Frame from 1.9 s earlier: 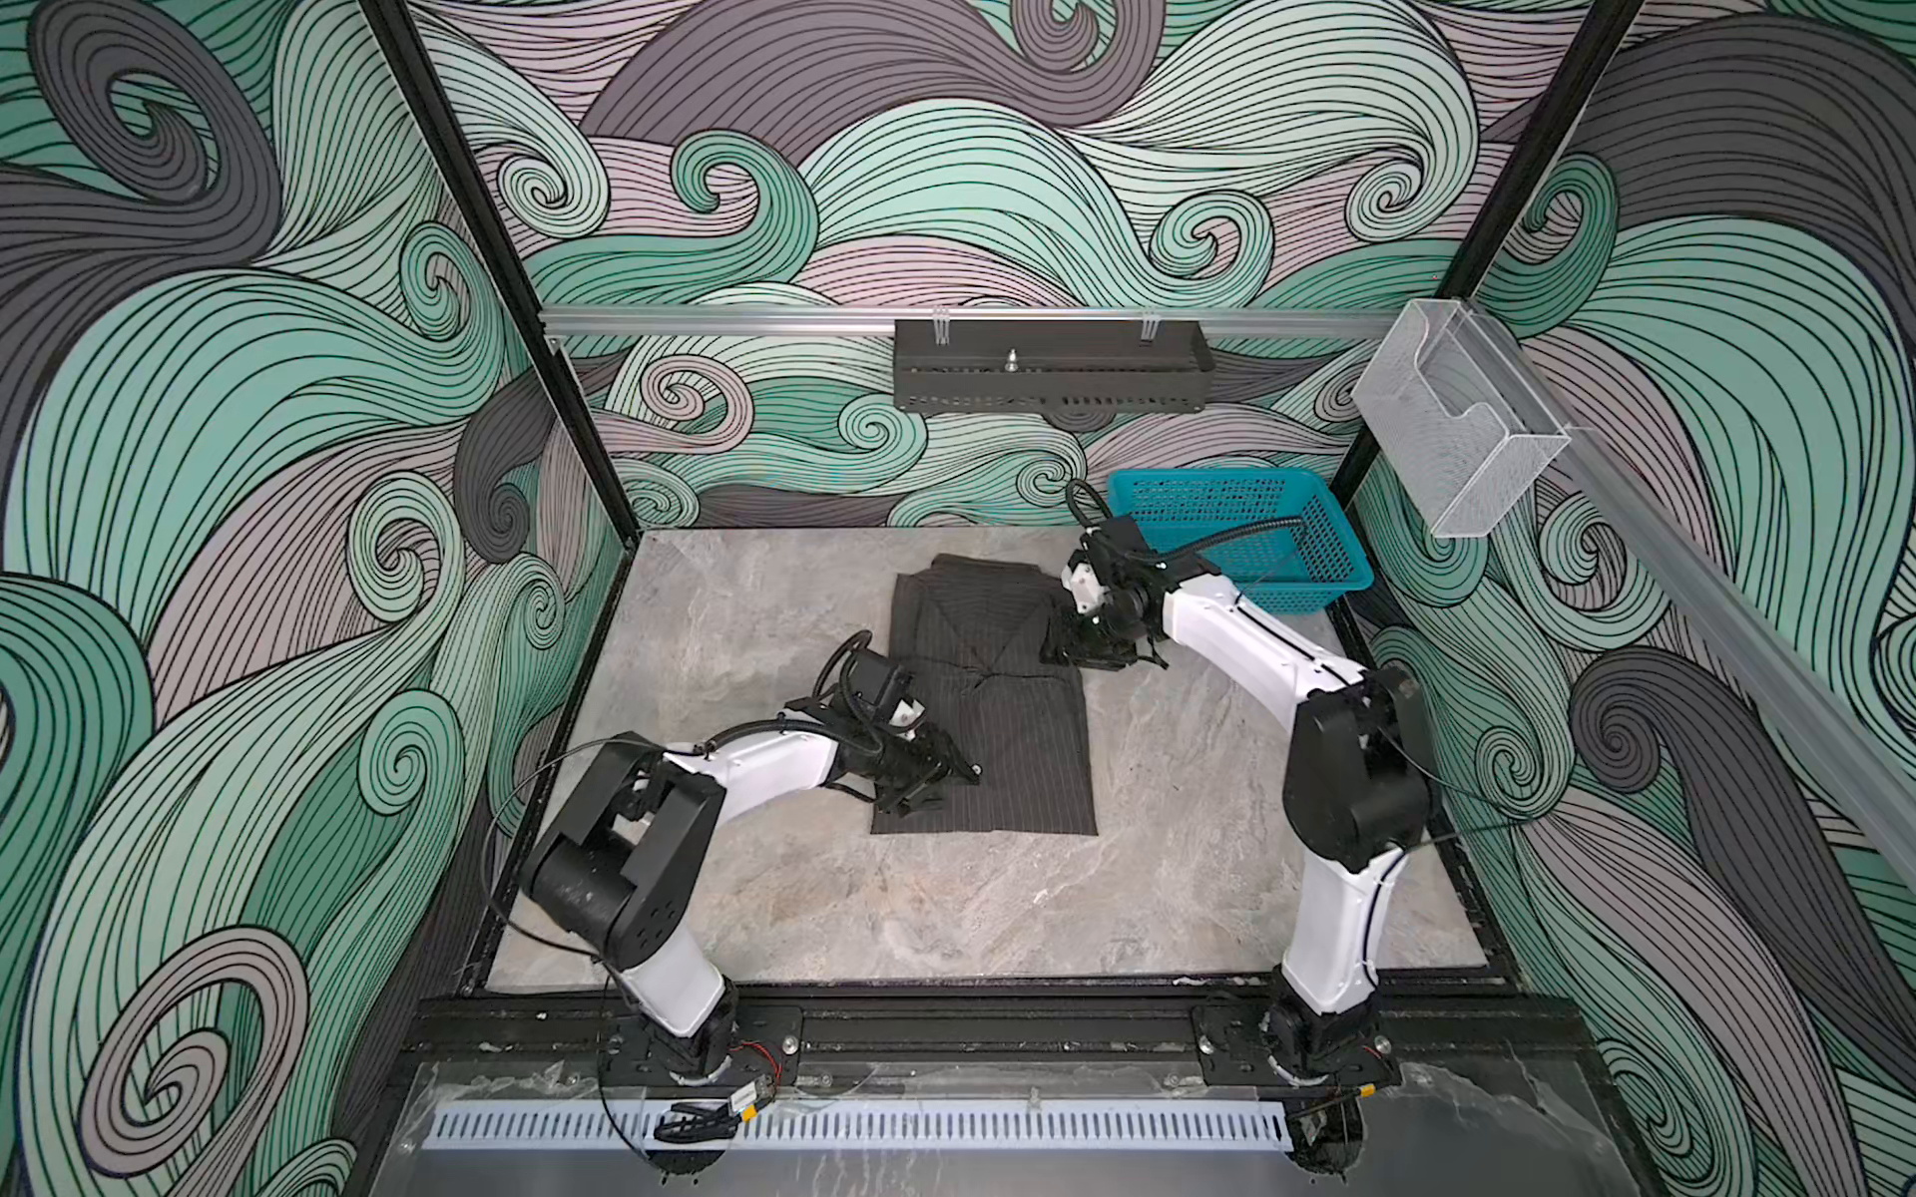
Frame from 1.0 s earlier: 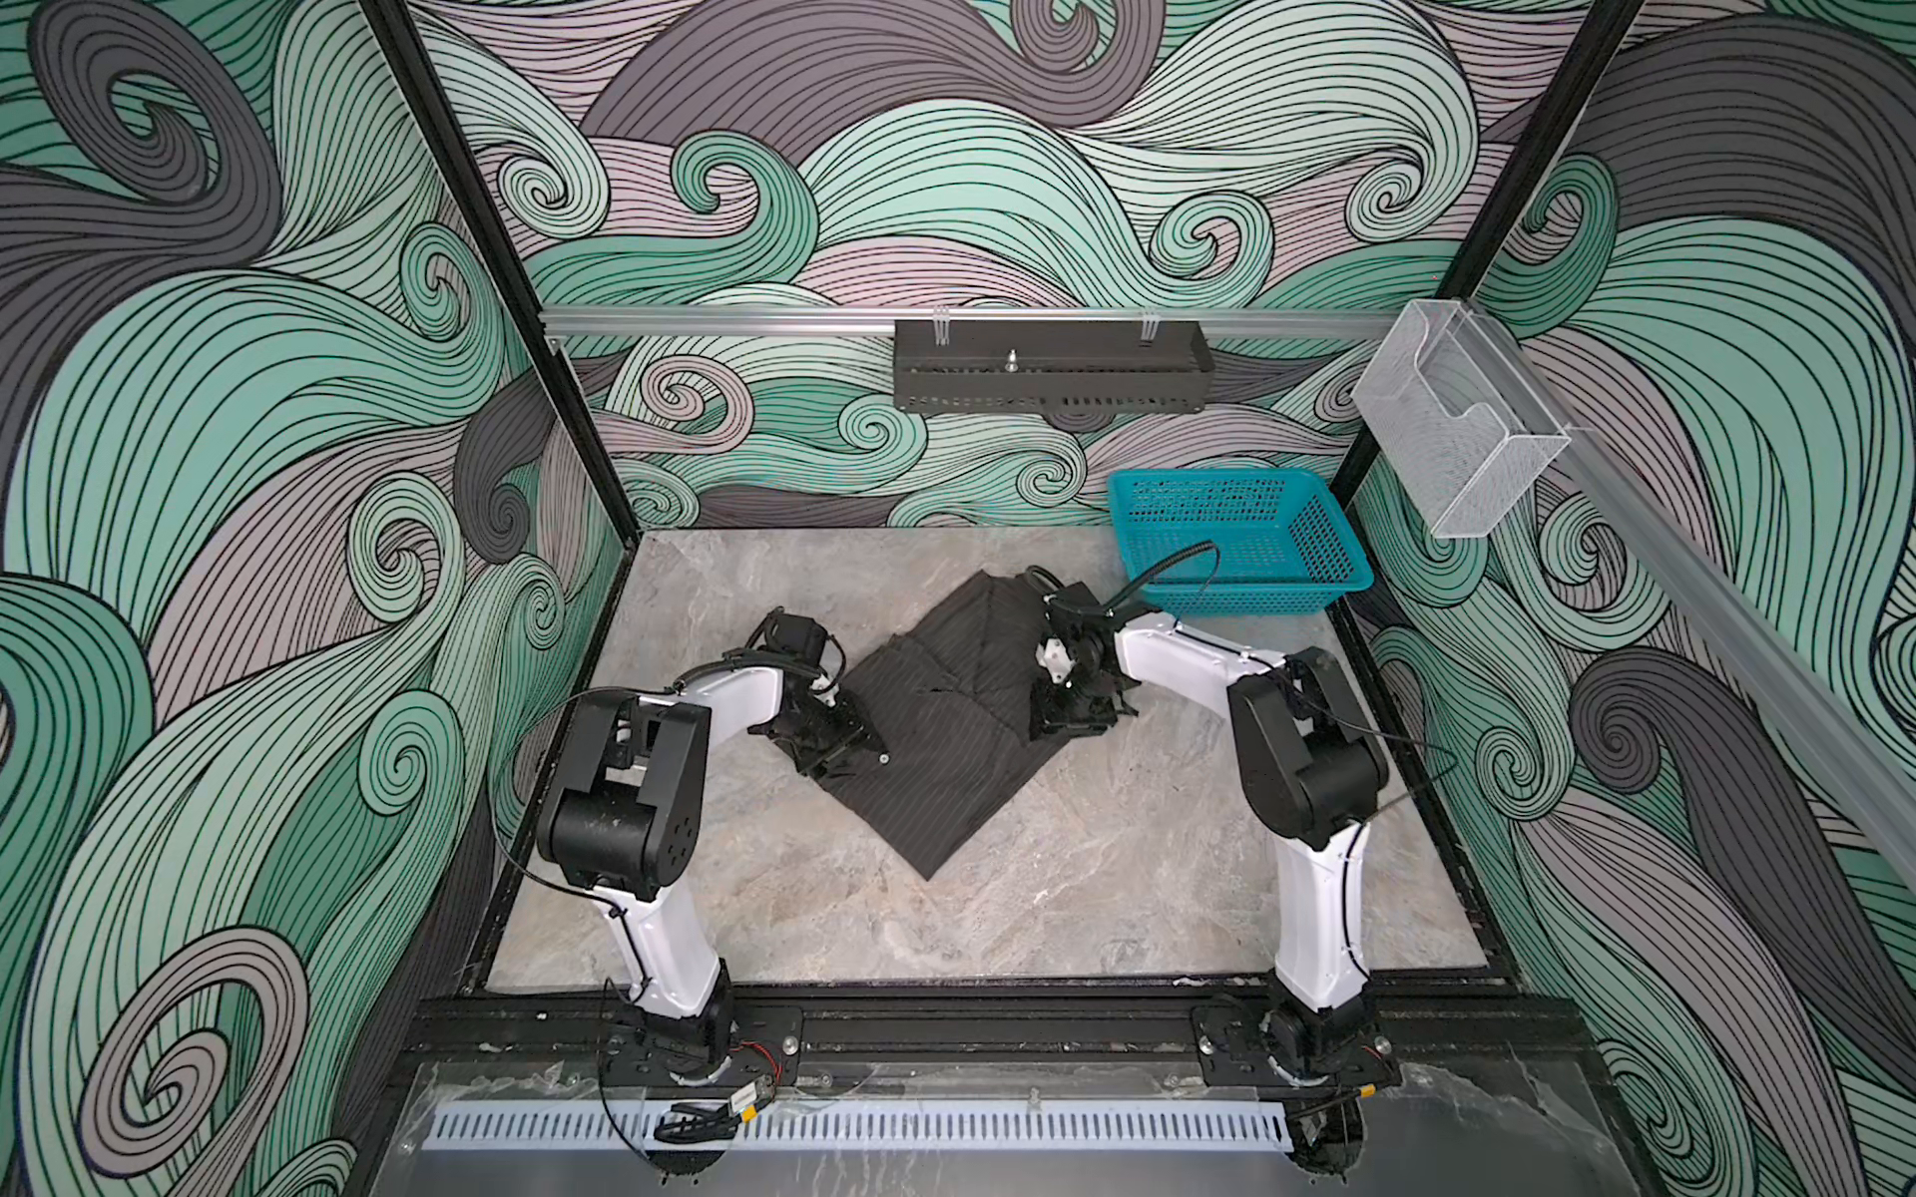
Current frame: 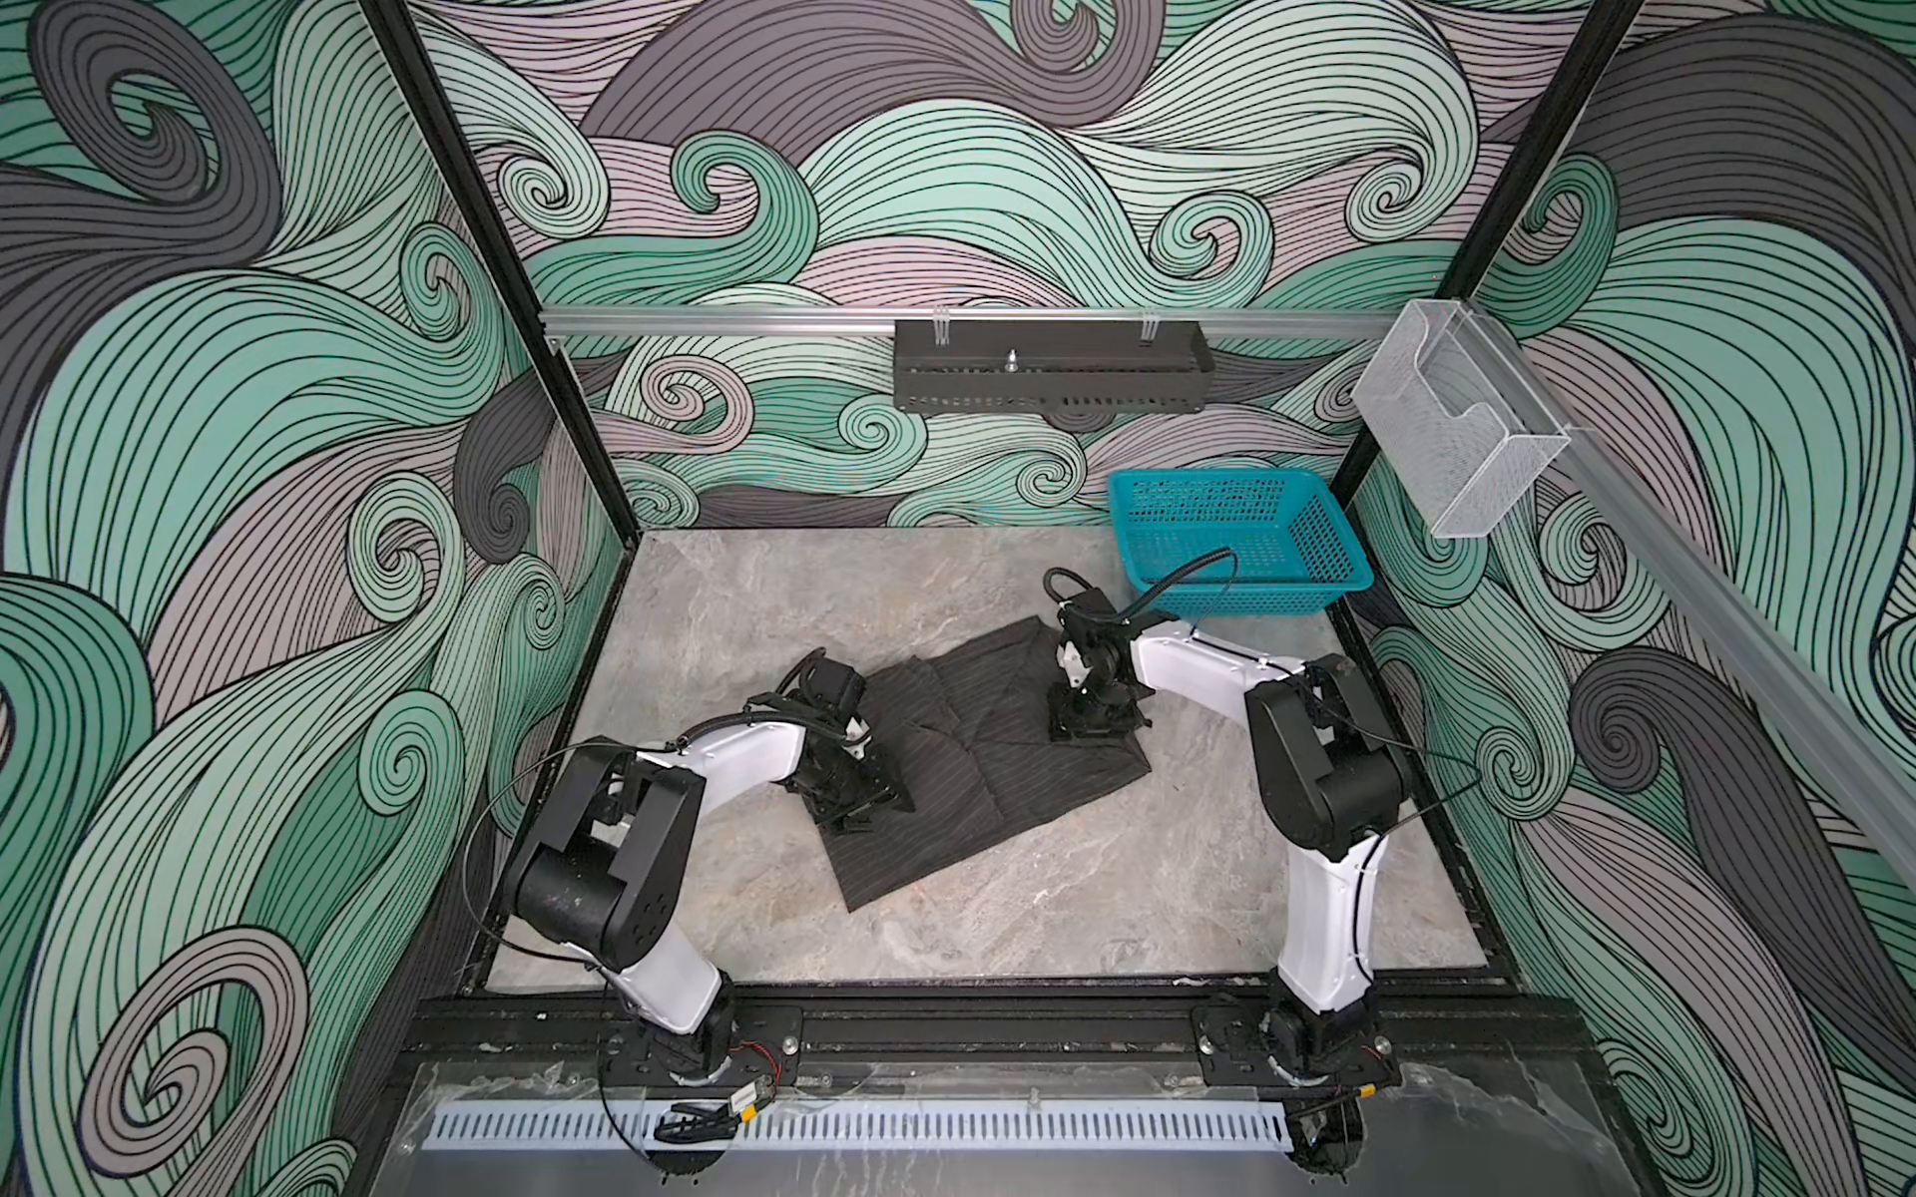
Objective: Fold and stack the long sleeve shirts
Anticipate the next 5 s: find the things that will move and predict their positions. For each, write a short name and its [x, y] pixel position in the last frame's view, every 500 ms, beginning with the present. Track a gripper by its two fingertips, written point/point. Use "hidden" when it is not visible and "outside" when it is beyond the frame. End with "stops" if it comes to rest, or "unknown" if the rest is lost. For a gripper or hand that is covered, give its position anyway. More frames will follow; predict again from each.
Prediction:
dark pinstriped long sleeve shirt: [970, 760] [979, 784] [979, 784] [979, 784] [977, 791] [978, 800] [984, 805] [988, 805] [986, 805] [969, 819] [961, 829]
left gripper: [910, 802]/[874, 823] [874, 781]/[835, 805] [808, 781]/[784, 808] [804, 783]/[774, 812] [810, 788]/[775, 827] [819, 795]/[784, 840] [829, 801]/[796, 846] [859, 792]/[823, 832] [868, 802]/[853, 815] [850, 813]/[841, 819] [871, 802]/[865, 808]
right gripper: [1051, 727]/[1075, 739] [1084, 799]/[1102, 814] [994, 784]/[1009, 808] [970, 814]/[990, 836] [974, 851]/[993, 874] [970, 827]/[990, 845] [960, 771]/[984, 780] [978, 775]/[1002, 784] [974, 777]/[998, 786] [959, 794]/[983, 803] [937, 808]/[961, 820]

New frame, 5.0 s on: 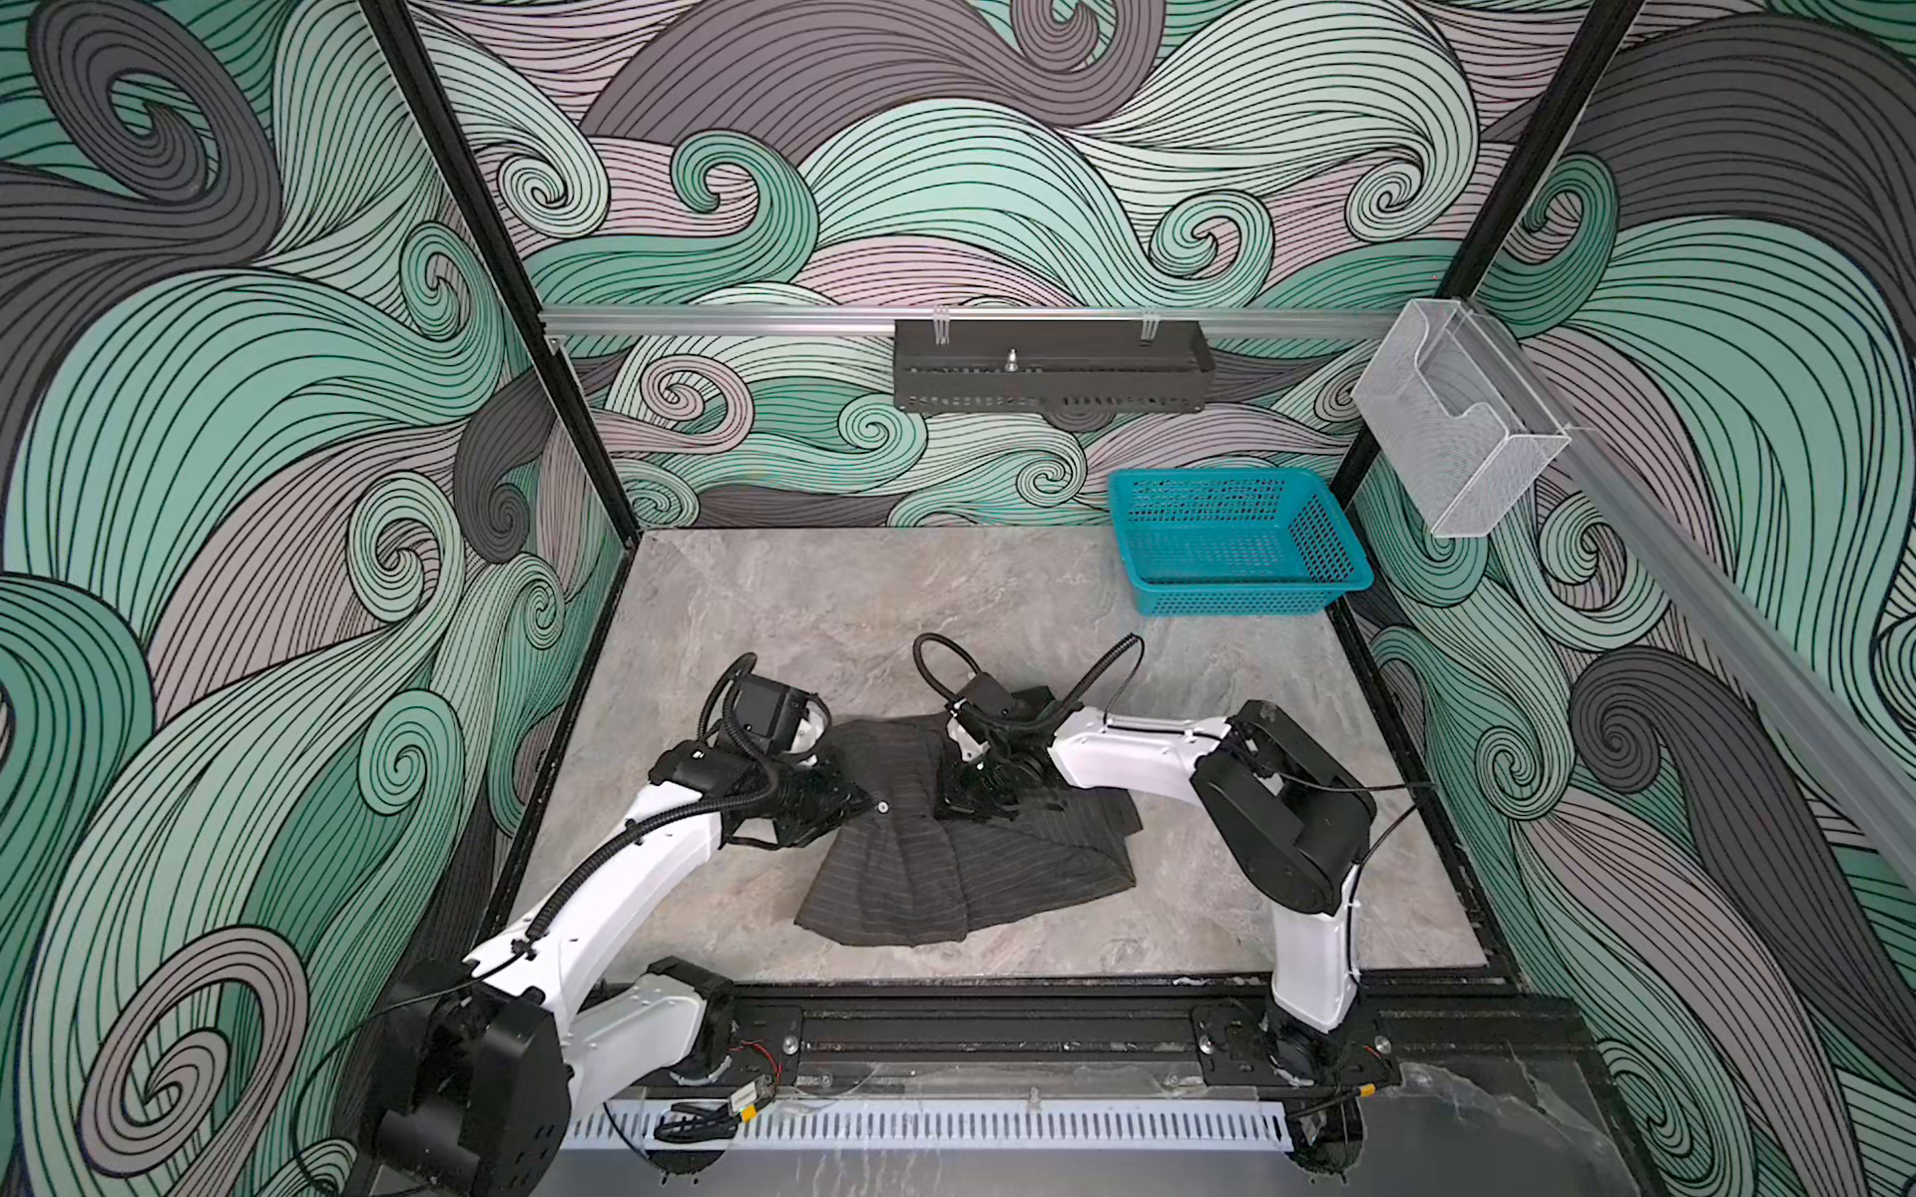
dark pinstriped long sleeve shirt: [961, 829] [1000, 820] [1009, 811] [1012, 808] [1019, 806] [1029, 809] [1033, 814] [1039, 805] [1036, 802] stops
left gripper: [871, 802]/[865, 808] [931, 799]/[925, 805] [944, 797]/[939, 803] [949, 796]/[943, 802] [983, 783]/[975, 789] [1029, 779]/[1020, 785] [1072, 787]/[1063, 793] [1087, 769]/[1078, 775] [1090, 781]/[1081, 787] [1063, 718]/[1043, 735] [1016, 739]/[986, 756]
right gripper: [937, 808]/[961, 820] [943, 808]/[967, 826] [1055, 747]/[1075, 770] [1111, 775]/[1129, 793] [1107, 784]/[1121, 799] [1105, 792]/[1117, 804] [1099, 799]/[1111, 811] [1111, 799]/[1123, 811] [1120, 796]/[1135, 811] [1109, 731]/[1121, 755] [1059, 721]/[1079, 740]

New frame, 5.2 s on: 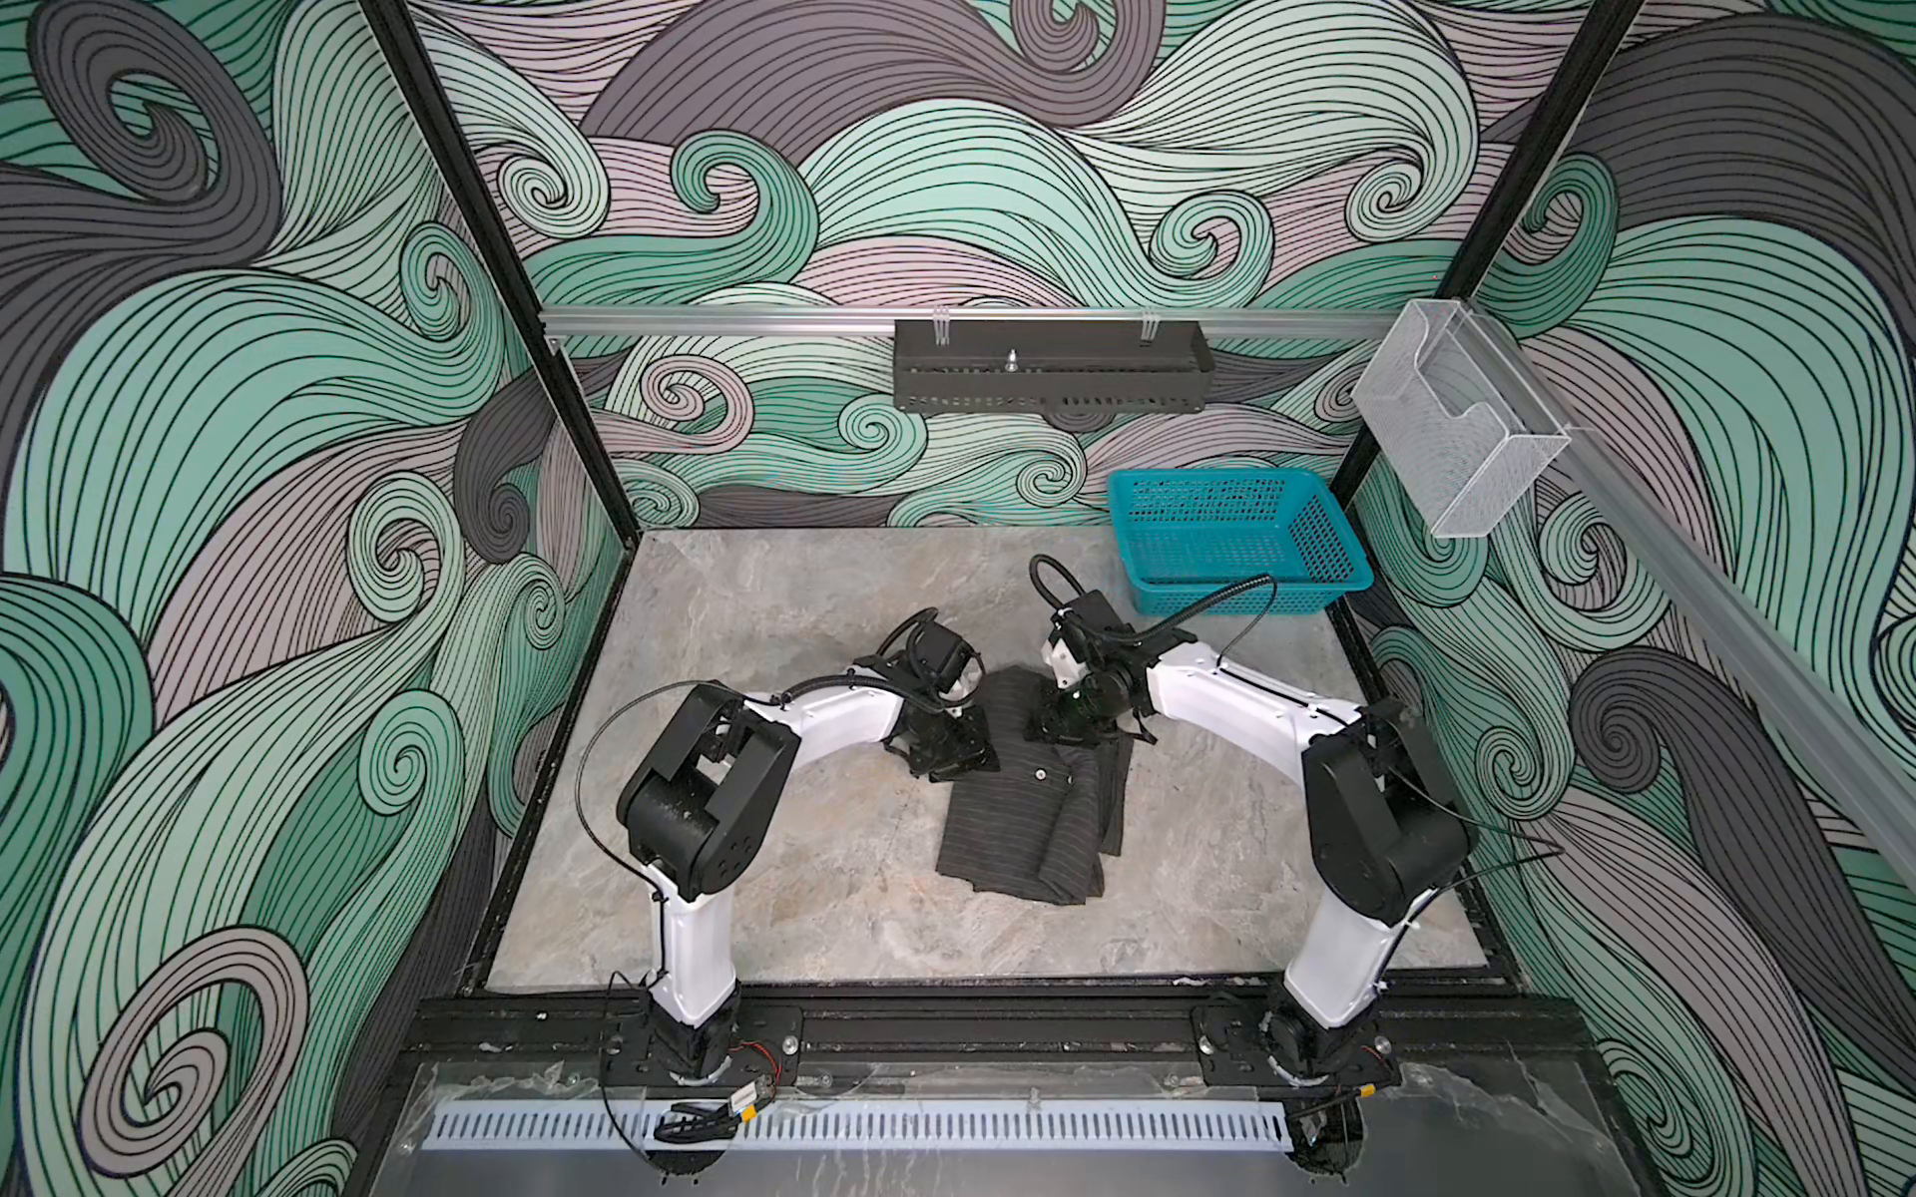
dark pinstriped long sleeve shirt: [1036, 787] [1042, 790] [1042, 790] [1028, 786] [1013, 781] [967, 736] [925, 725] [922, 724] stops
left gripper: [997, 760]/[964, 775] [988, 769]/[949, 784] [1036, 699]/[1000, 714] [1003, 711]/[968, 726] [964, 729]/[931, 744] [919, 719]/[889, 737] [860, 673]/[839, 697] [949, 735]/[936, 768] [1001, 851]/[972, 858] [989, 811]/[964, 805] [976, 772]/[961, 766]
right gripper: [1036, 727]/[1060, 742] [1096, 751]/[1117, 763] [1082, 813]/[1103, 830] [1081, 834]/[1102, 849] [1081, 852]/[1102, 864] [1028, 789]/[1049, 801] [999, 709]/[1017, 726] [1074, 736]/[1114, 783] [1122, 768]/[1164, 822] [1135, 778]/[1177, 835] [1140, 778]/[1179, 838]

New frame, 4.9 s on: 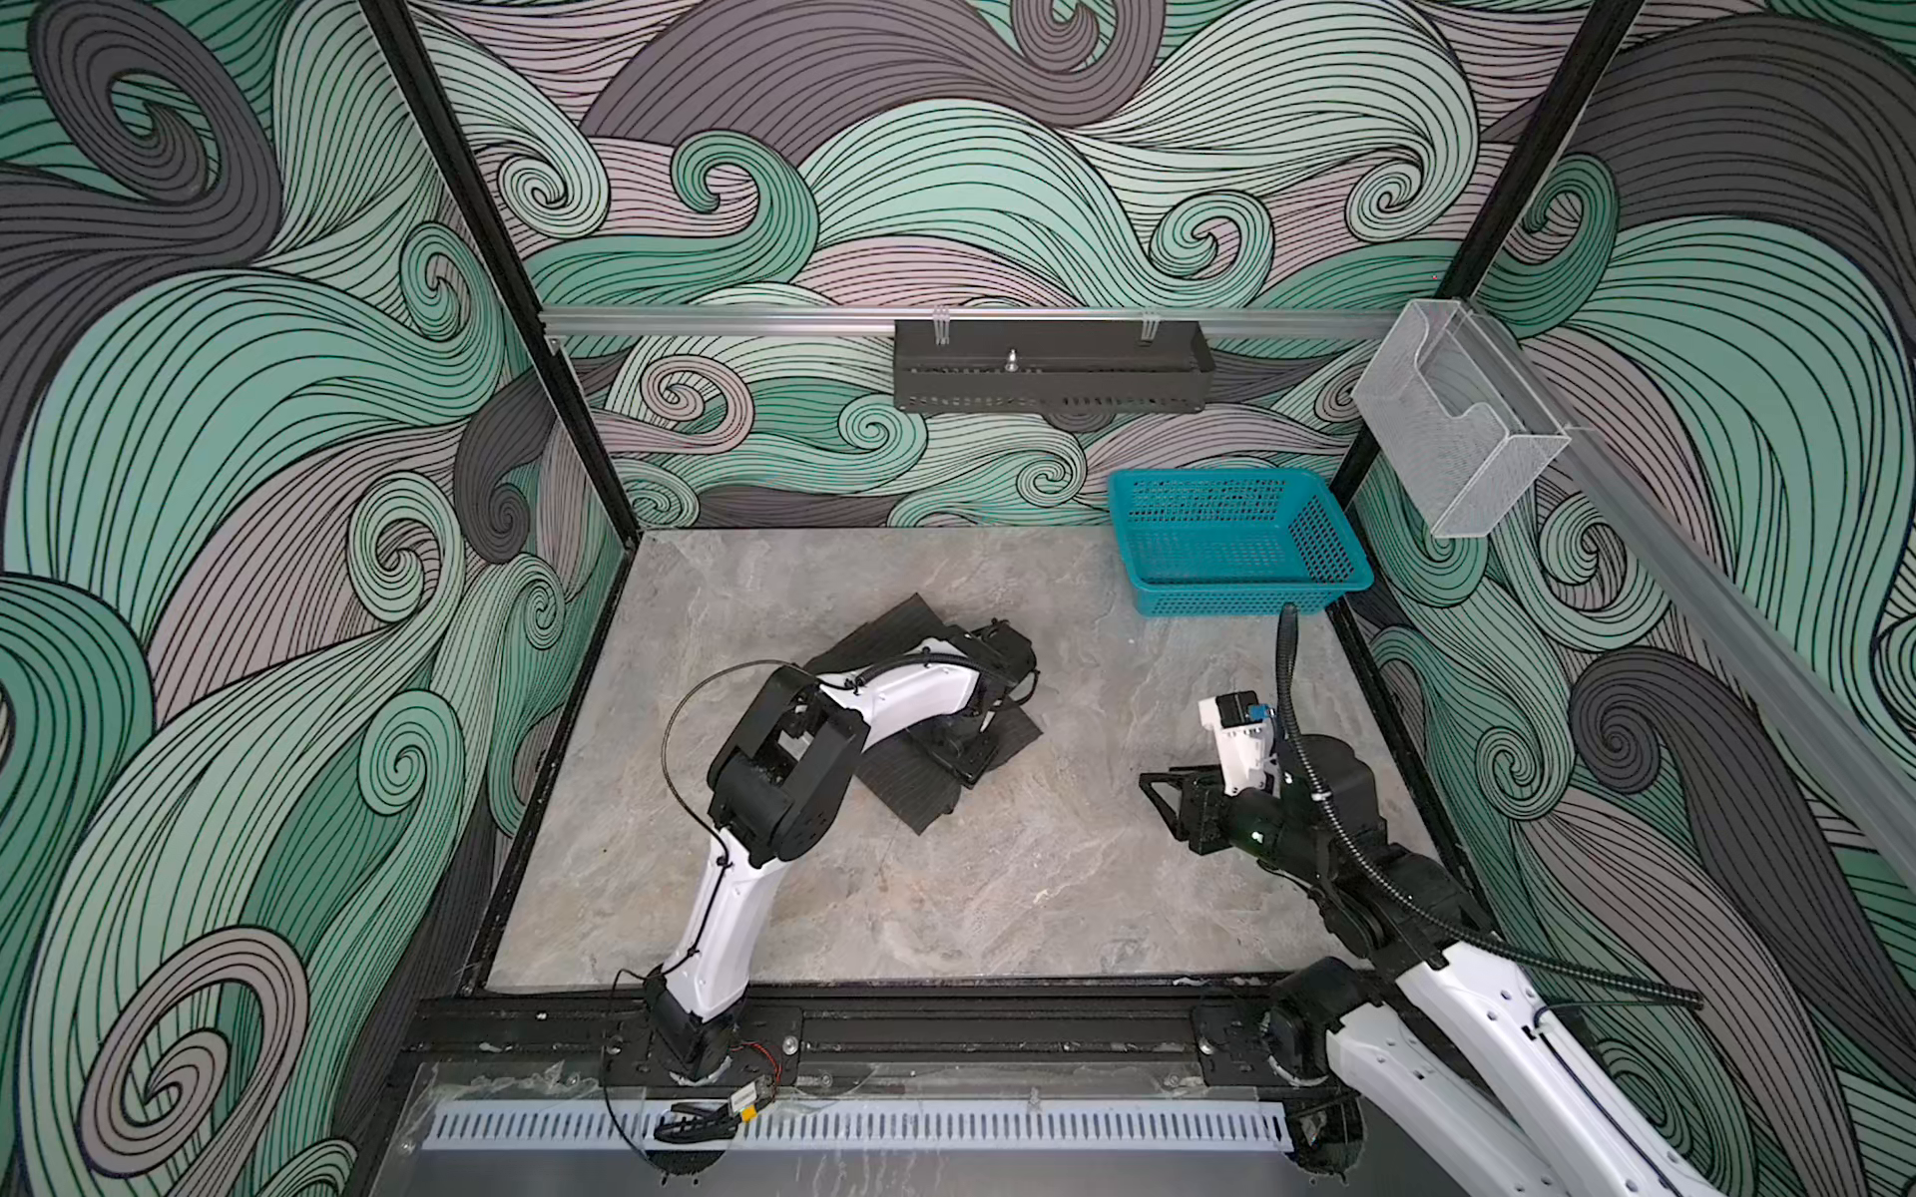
dark pinstriped long sleeve shirt: [919, 712] [919, 704] [1016, 756] [1117, 784] [1064, 763] [1044, 759] [1024, 751] [1018, 754] [1009, 766] stops
left gripper: [979, 775]/[964, 769] [963, 753]/[951, 747] [1036, 780]/[1024, 777] [1042, 760]/[1033, 769] [984, 771]/[975, 780] [967, 775]/[958, 784] [967, 775]/[958, 784] [952, 784]/[943, 793] [949, 778]/[907, 811] [949, 719]/[929, 744] [942, 730]/[925, 745]
right gripper: [1141, 778]/[1179, 838] [1139, 780]/[1181, 840] [1160, 765]/[1199, 825] [1177, 742]/[1218, 811] [1150, 779]/[1171, 822] [1107, 796]/[1122, 815] [1045, 733]/[1057, 745] [1027, 721]/[1039, 736] [1123, 781]/[1138, 805] [1112, 740]/[1127, 758] [1110, 726]/[1123, 738]

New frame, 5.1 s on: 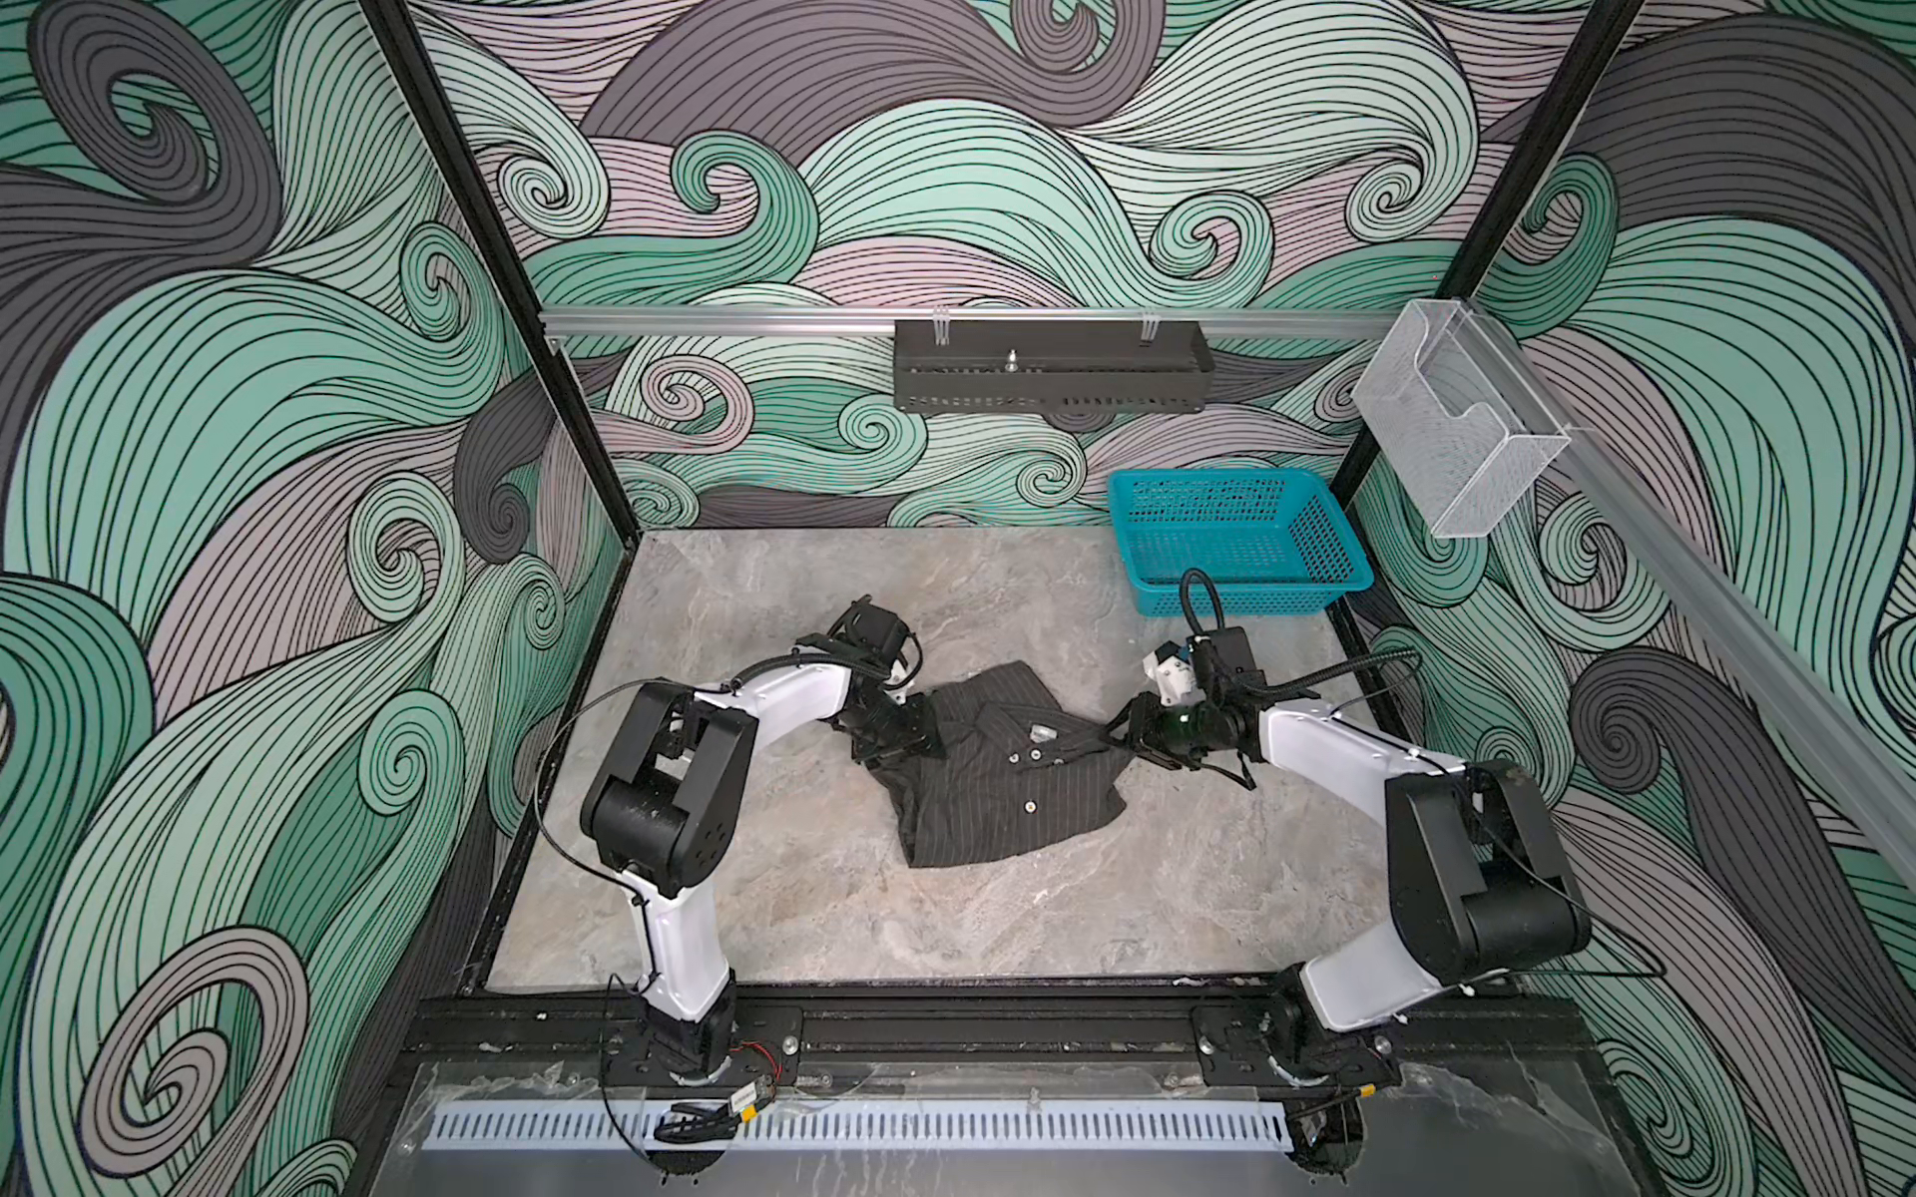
dark pinstriped long sleeve shirt: [997, 766] [993, 763] [975, 757] [964, 754] [967, 754] [965, 753] [953, 749] [938, 744] [932, 743] [909, 736] [855, 721]
left gripper: [940, 745]/[919, 757] [920, 728]/[911, 740] [882, 745]/[873, 757] [876, 740]/[866, 752] [883, 730]/[871, 742] [878, 722]/[866, 734] [862, 721]/[851, 734] [852, 724]/[841, 741] [863, 709]/[849, 729] [903, 748]/[873, 769] [872, 733]/[842, 747]
right gripper: [1111, 727]/[1123, 739] [1078, 696]/[1090, 709] [1037, 644]/[1049, 659] [1013, 651]/[1028, 666] [1003, 661]/[1018, 676] [1018, 656]/[1033, 671] [1007, 642]/[1023, 658] [998, 637]/[1016, 656] [1014, 665]/[1032, 688] [1051, 720]/[1067, 747] [1066, 731]/[1086, 758]

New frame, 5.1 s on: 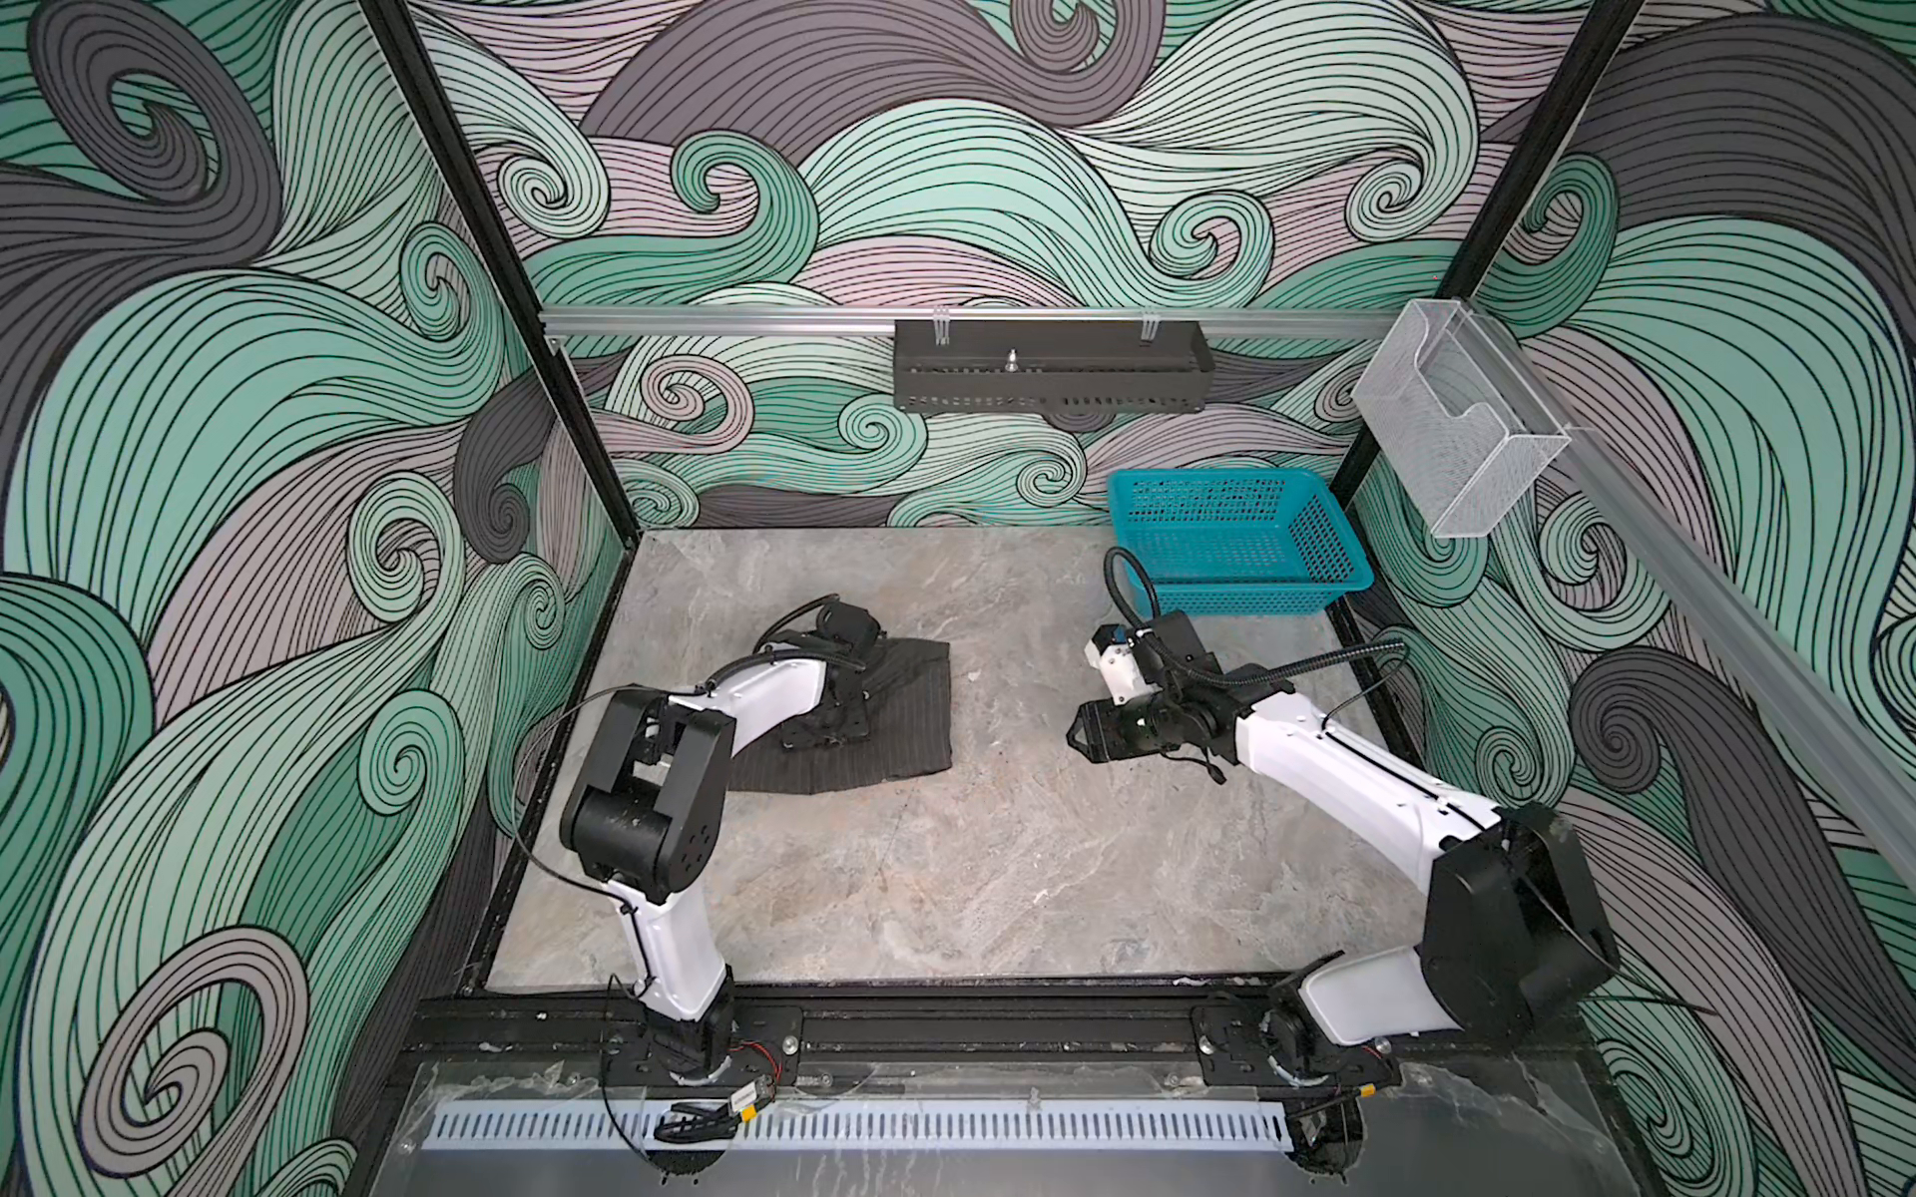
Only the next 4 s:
dark pinstriped long sleeve shirt: [844, 718] [844, 718] [799, 679] [728, 613] [713, 596] stops
left gripper: [865, 730]/[835, 742] [874, 739]/[841, 751] [817, 688]/[784, 700] [756, 621]/[729, 633] [736, 606]/[718, 631] [726, 654]/[708, 678] [732, 723]/[696, 719] [750, 713]/[714, 712] [757, 709]/[722, 709]
right gripper: [1069, 733]/[1090, 760] [1069, 736]/[1090, 763] [1060, 739]/[1084, 766] [1044, 735]/[1068, 759] [1085, 721]/[1104, 757] [1171, 706]/[1179, 758] [1201, 705]/[1205, 749] [1194, 693]/[1199, 738] [1192, 688]/[1197, 733]

